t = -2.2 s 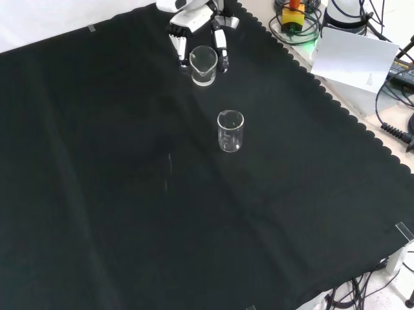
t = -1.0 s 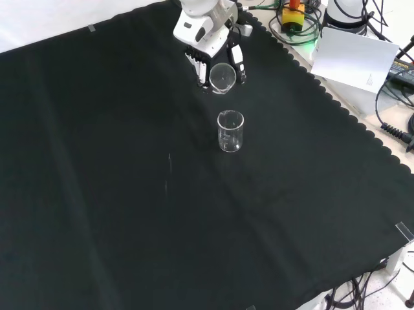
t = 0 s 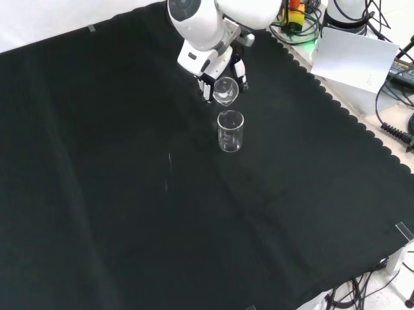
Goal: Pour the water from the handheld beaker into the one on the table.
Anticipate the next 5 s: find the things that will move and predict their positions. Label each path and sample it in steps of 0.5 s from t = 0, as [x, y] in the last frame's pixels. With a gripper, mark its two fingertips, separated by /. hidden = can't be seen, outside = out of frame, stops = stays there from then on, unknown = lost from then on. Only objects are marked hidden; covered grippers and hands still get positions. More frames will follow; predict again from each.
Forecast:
clear glass beaker: [225, 90] [227, 93] [229, 96] [230, 96] [231, 96] [231, 96] [231, 97] [230, 97] [229, 97] [231, 97] [233, 98]
robot gripper: [207, 99]/[244, 88] [208, 103]/[246, 90] [210, 108]/[247, 93] [212, 109]/[249, 92] [214, 110]/[250, 92] [214, 110]/[250, 92] [213, 110]/[250, 92] [213, 110]/[249, 93] [212, 110]/[249, 93] [213, 111]/[250, 93] [216, 113]/[252, 93]

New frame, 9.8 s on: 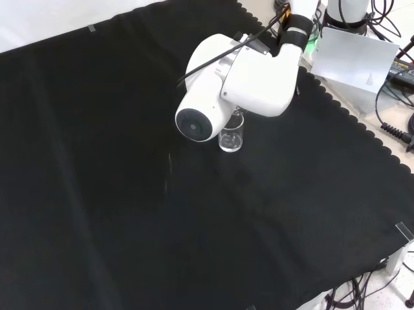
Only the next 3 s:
clear glass beaker: [235, 98] [237, 98] [239, 97] [240, 97] [240, 96] [237, 94] [232, 90]
robot gripper: [219, 110]/[254, 91] [221, 110]/[255, 91] [222, 111]/[257, 91] [223, 111]/[258, 92] [222, 111]/[258, 91] [219, 107]/[256, 88] [213, 102]/[251, 85]

